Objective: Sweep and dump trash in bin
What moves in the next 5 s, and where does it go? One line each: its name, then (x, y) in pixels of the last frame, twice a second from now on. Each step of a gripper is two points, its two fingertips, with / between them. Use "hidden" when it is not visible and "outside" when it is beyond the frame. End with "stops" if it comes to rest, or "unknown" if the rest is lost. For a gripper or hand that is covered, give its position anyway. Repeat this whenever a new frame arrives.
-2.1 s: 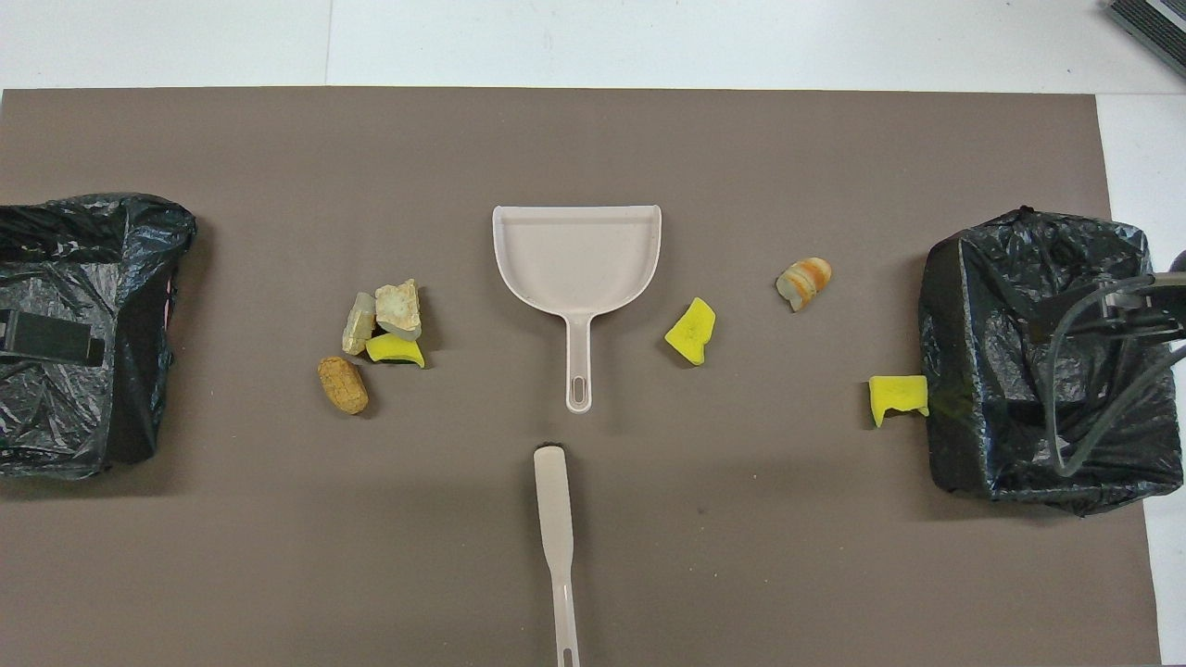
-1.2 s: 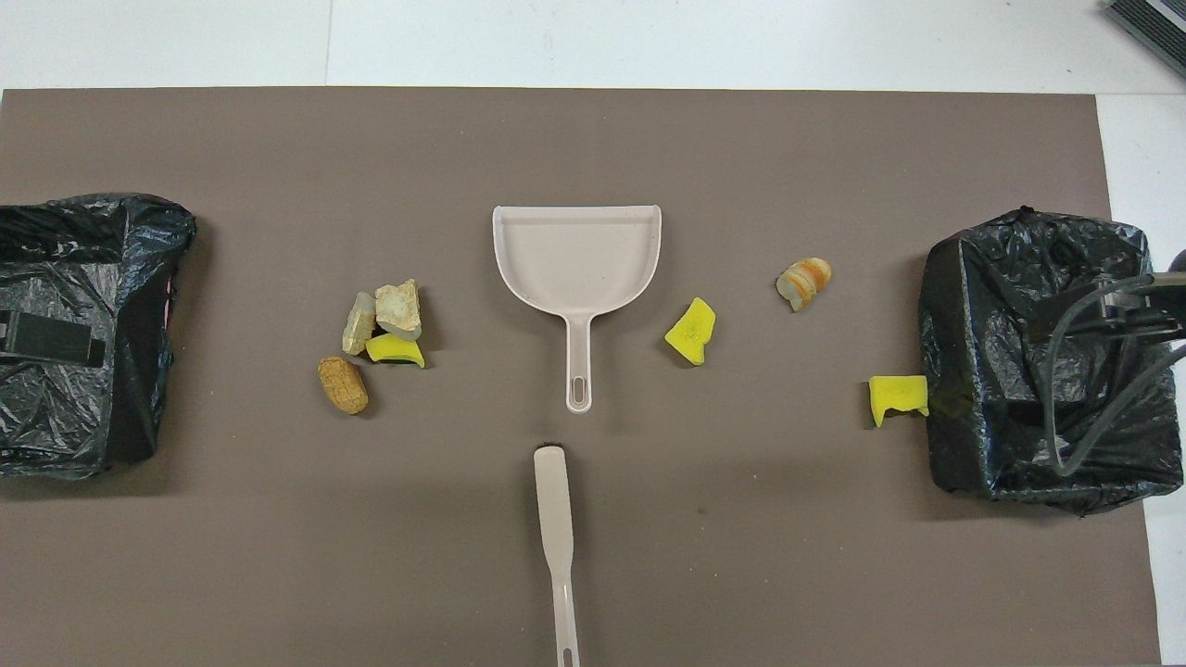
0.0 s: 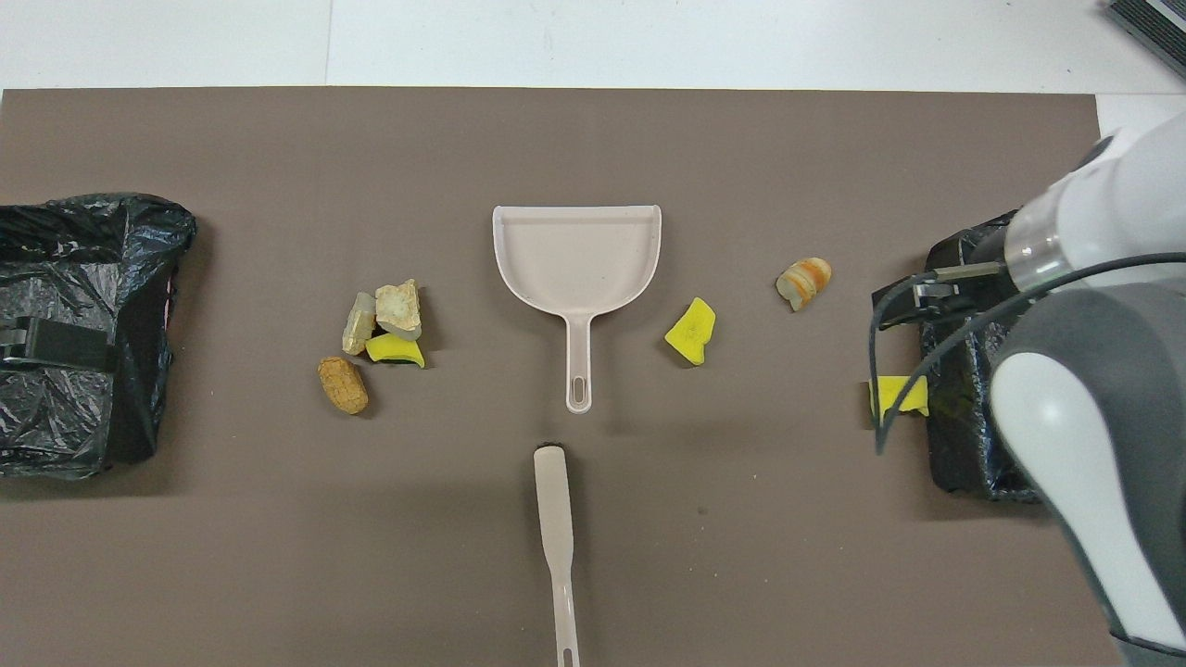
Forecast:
beige dustpan: (576, 296) (576, 296) (576, 296) (576, 296) (576, 296) (578, 295) (596, 282) (641, 259) (704, 264) (732, 280) (743, 290)
robot's left gripper: (104, 359)/outside (148, 409)/(43, 412) (163, 428)/(58, 430) (166, 430)/(62, 431) (169, 435)/(66, 436) (206, 442)/(107, 439) (323, 482)/(229, 479) (431, 524)/(342, 526) (532, 549)/(450, 557) (602, 583)/(530, 593) (593, 603)/(537, 610)
robot's right gripper: (981, 312)/(889, 318) (835, 300)/(750, 303) (721, 302)/(645, 301) (623, 347)/(552, 344) (613, 361)/(559, 361) (601, 359)/(575, 360) (620, 351)/(596, 353) (714, 328)/(690, 340) (795, 325)/(776, 342) (831, 330)/(815, 350) (841, 339)/(825, 358)

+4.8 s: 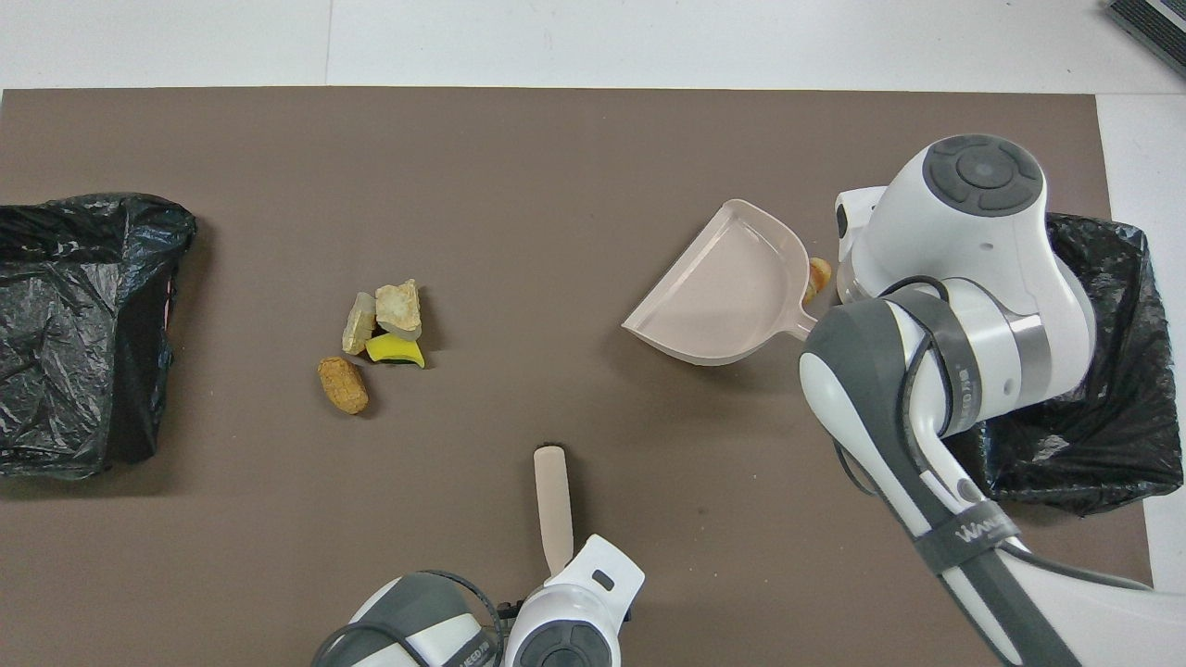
beige dustpan: (743, 289) (743, 291) (729, 289) (678, 314) (649, 334) (637, 351) (630, 357) (615, 367) (594, 372) (583, 371) (582, 371)
beige hand brush: (558, 561) (558, 561) (543, 561) (422, 527) (303, 448) (234, 385) (263, 382) (330, 387) (419, 398) (477, 408) (435, 436)
pale bread piece: (359, 322) (359, 322) (359, 322) (359, 322) (359, 322) (359, 322) (359, 322) (376, 322) (454, 330) (503, 332) (522, 332)
large striped croissant piece: (397, 308) (397, 308) (397, 308) (397, 308) (397, 308) (397, 308) (397, 308) (419, 305) (457, 279) (465, 272) (465, 272)
yellow sponge scrap: (395, 350) (395, 350) (395, 350) (395, 350) (395, 350) (395, 350) (395, 350) (414, 346) (485, 337) (558, 337) (573, 337)
brown nugget: (343, 384) (343, 384) (343, 384) (343, 384) (343, 384) (343, 384) (343, 384) (374, 388) (437, 408) hidden (435, 413)
robot's left gripper: (598, 597)/(532, 606) (575, 607)/(556, 609) (564, 610)/(543, 613) (443, 573)/(420, 576) (306, 492)/(281, 495) (233, 420)/(211, 422) (271, 421)/(251, 422) (337, 427)/(317, 428) (430, 437)/(411, 437) (490, 451)/(471, 450) (457, 472)/(435, 476)
robot's right gripper: (841, 337)/(825, 356) (841, 339)/(826, 359) (830, 337)/(816, 357) (779, 341)/(768, 364) (754, 332)/(750, 357) (726, 339)/(725, 363) (719, 345)/(719, 369) (706, 350)/(706, 374) (687, 358)/(687, 382) (674, 361)/(673, 384) (675, 361)/(674, 384)

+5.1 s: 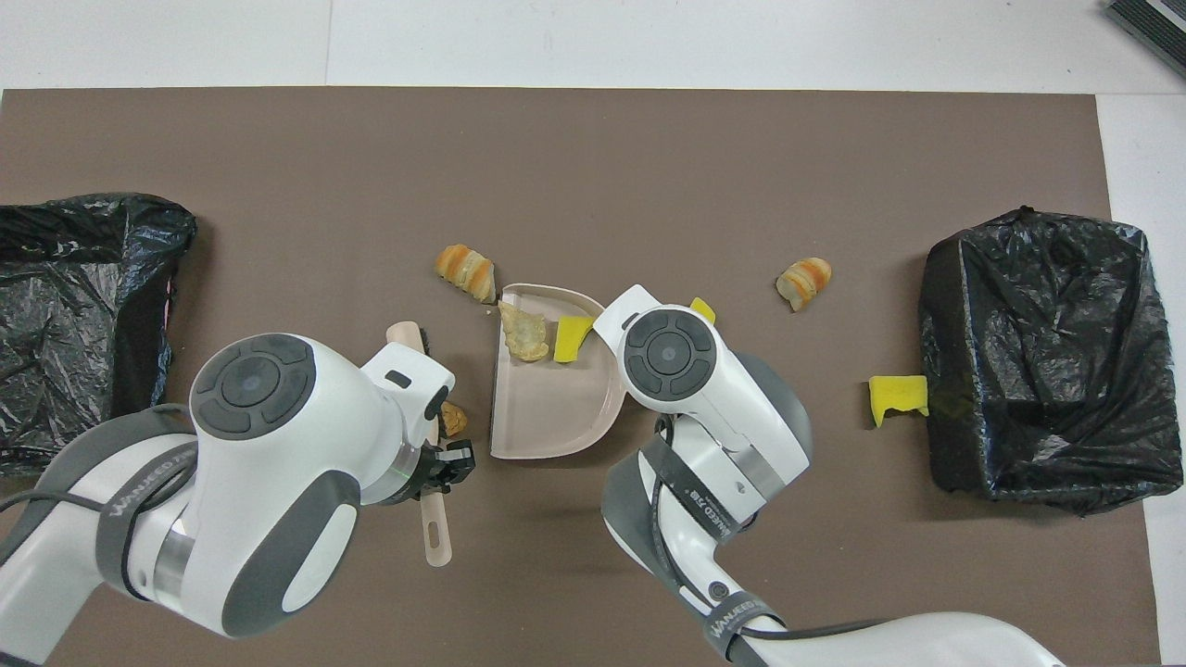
beige dustpan: (582, 371) (611, 379) (612, 378) (605, 375) (602, 374) (602, 374) (602, 374) (602, 374) (603, 374) (604, 373) (648, 351)
beige hand brush: (421, 443) (392, 485) (453, 491) (498, 474) (468, 418) (380, 313) (372, 286) (393, 324) (432, 378) (467, 401) (444, 425)
pale bread piece: (524, 332) (549, 340) (551, 339) (546, 336) (545, 335) (545, 335) (545, 335) (546, 335) (556, 339) (588, 365) (641, 350)
large striped croissant piece: (465, 272) (465, 272) (465, 272) (465, 272) (465, 272) (465, 272) (466, 273) (479, 285) (518, 317) (571, 328) (625, 305)
yellow sponge scrap: (573, 337) (600, 345) (601, 345) (596, 342) (593, 341) (593, 341) (593, 341) (593, 341) (595, 353) (603, 407) (649, 398)
brown nugget: (435, 413) (435, 413) (485, 418) (557, 408) (564, 404) (565, 406) (565, 406) (565, 406) (565, 407) (564, 414) (605, 395)
robot's left gripper: (443, 481)/(421, 487) (408, 526)/(389, 535) (471, 528)/(451, 532) (517, 517)/(497, 518) (483, 469)/(463, 469) (357, 352)/(339, 344) (354, 315)/(338, 303) (378, 358)/(364, 347) (436, 431)/(421, 421) (478, 457)/(462, 447) (459, 463)/(438, 460)
robot's right gripper: (676, 361)/(675, 385) (706, 364)/(706, 387) (706, 365)/(706, 389) (700, 365)/(699, 389) (698, 366)/(696, 390) (698, 366)/(696, 390) (698, 366)/(696, 390) (698, 366)/(696, 390) (699, 367)/(697, 391) (699, 367)/(697, 390) (737, 343)/(735, 367)

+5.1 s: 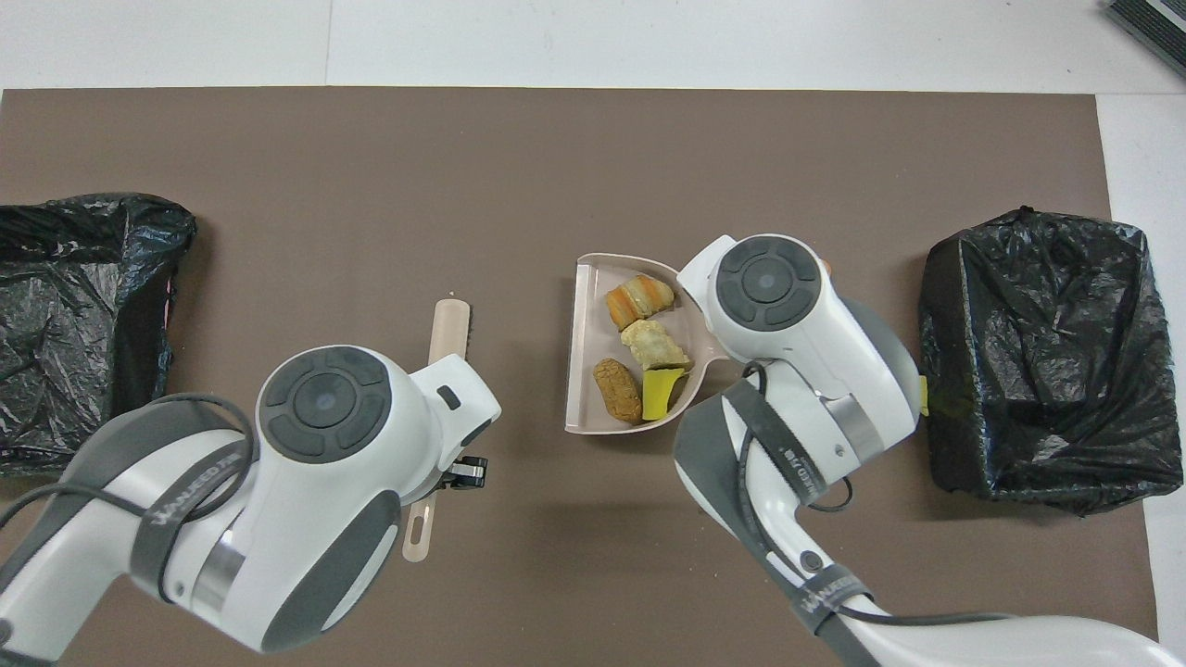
beige dustpan: (660, 345) (743, 325) (896, 297) (1055, 286) (1144, 305) (1171, 321) (1174, 317) (1163, 310) (1085, 296) (947, 274) (762, 298)
beige hand brush: (435, 430) (458, 478) (542, 521) (572, 530) stops
pale bread piece: (654, 345) (735, 324) (882, 297) (1051, 292) (1144, 310) (1115, 325) (1046, 329) (1043, 332) hidden (1043, 332) (1043, 332)
large striped croissant piece: (637, 298) (713, 277) (859, 249) (1033, 241) (1130, 259) (1109, 275) (1046, 280) (1043, 280) (1043, 280) hidden (1043, 280)
yellow sponge scrap: (662, 393) (744, 374) (892, 352) (1055, 348) (1148, 366) (1144, 380) (1091, 379) (1065, 378) stops
brown nugget: (617, 389) (697, 373) (845, 349) (1004, 338) (1091, 356) (1074, 373) (1029, 400) (1038, 445) stops
robot's left gripper: (443, 474)/(421, 472) (460, 528)/(438, 528) (563, 562)/(543, 563) (587, 574)/(567, 575) (589, 567)/(570, 568) (595, 571)/(564, 573) (601, 541)/(527, 551) (495, 487)/(414, 498) (343, 466)/(258, 473) (222, 411)/(131, 417) (191, 342)/(96, 342)
robot's right gripper: (759, 336)/(757, 361) (851, 308)/(851, 334) (1007, 286)/(1008, 313) outside outside outside outside outside outside (1062, 369)/(1034, 385) (796, 396)/(767, 399)

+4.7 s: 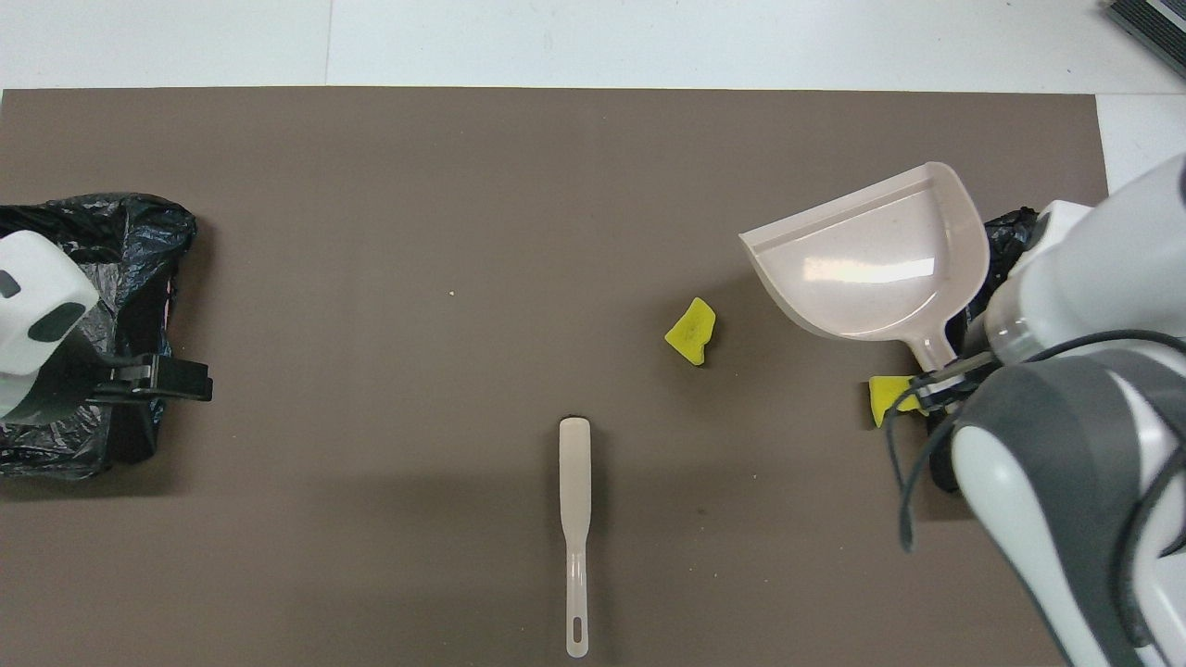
beige dustpan: (875, 282) (700, 307) (620, 297) (581, 291) (569, 289) (569, 289) (569, 289) (569, 289) (569, 289) (570, 288) (573, 275)
beige hand brush: (574, 535) (574, 535) (574, 535) (574, 535) (574, 535) (574, 535) (574, 535) (574, 535) (574, 535) (578, 536) (600, 537)
robot's left gripper: (201, 387)/(108, 393) (184, 334)/(87, 333) (152, 344)/(48, 342) (149, 334)/(45, 333) (154, 333)/(49, 332) (203, 303)/(99, 303) (396, 279)/(304, 281) (539, 284)/(460, 291) (596, 311)/(526, 318) (608, 353)/(552, 355) (583, 343)/(560, 344)
robot's right gripper: (963, 384)/(934, 395) (735, 394)/(707, 396) (633, 372)/(607, 372) (586, 356)/(562, 356) (601, 341)/(546, 341) (623, 389)/(547, 388) (615, 496)/(539, 490) (621, 570)/(549, 563) (612, 588)/(550, 581) (595, 585)/(568, 582) (601, 589)/(581, 586)

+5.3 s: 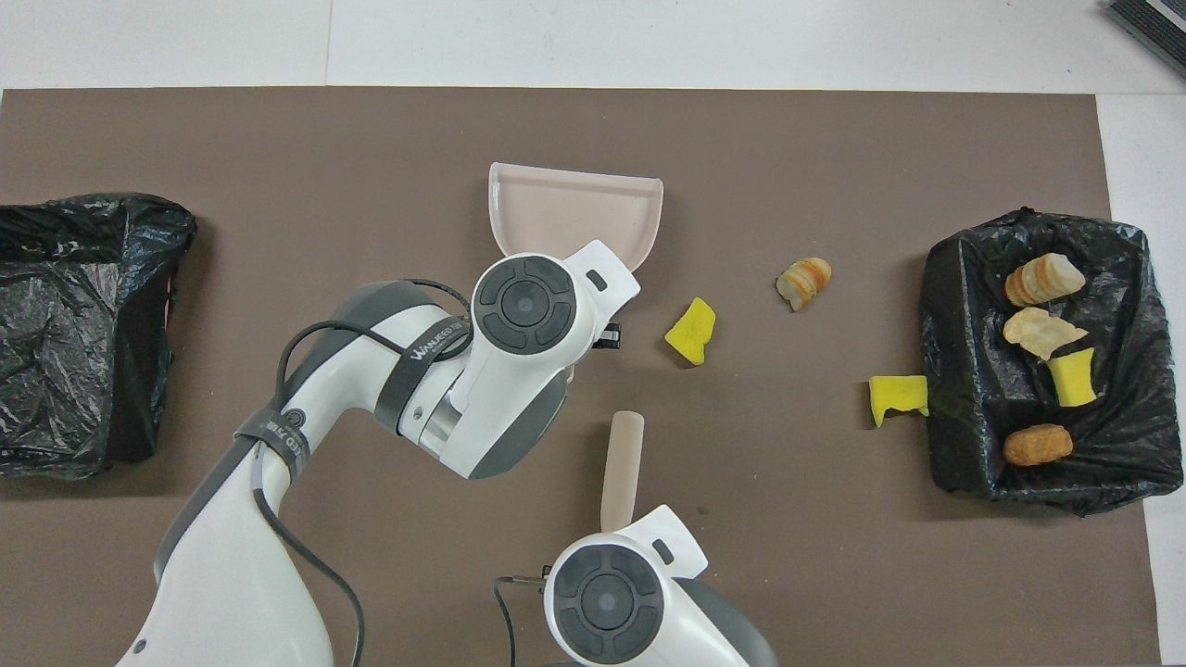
beige dustpan: (573, 263) (558, 250) (475, 264) (460, 339) (484, 355) (505, 354) stops
beige hand brush: (613, 537) (676, 504) (753, 450) (863, 444) (896, 458) (860, 440) (805, 391) (846, 372) (861, 383) (808, 382) (710, 382)
yellow sponge wedge: (691, 330) (691, 330) (691, 330) (691, 330) (691, 330) (691, 330) (691, 330) (691, 330) (691, 330) (691, 330) (622, 336)
small striped croissant piece: (802, 283) (802, 283) (802, 283) (802, 283) (802, 283) (802, 283) (802, 283) (802, 283) (802, 283) (763, 283) (673, 280)
notched yellow sponge scrap: (899, 398) (899, 398) (899, 398) hidden (899, 398) (848, 374) (797, 348) (798, 345) (799, 345) (759, 339) (668, 335)
robot's left gripper: (576, 335)/(553, 333) (515, 339)/(494, 327) (390, 327)/(376, 307) (356, 397)/(349, 374) (393, 410)/(385, 388) (416, 412)/(406, 391) stops
robot's right gripper: (619, 587)/(598, 583) (683, 558)/(660, 555) (760, 491)/(738, 492) (871, 484)/(848, 480) (917, 507)/(894, 500) (867, 485)/(847, 480) (808, 436)/(786, 431) (862, 409)/(840, 408) (878, 419)/(858, 419) (819, 420)/(800, 420) (721, 418)/(702, 418)

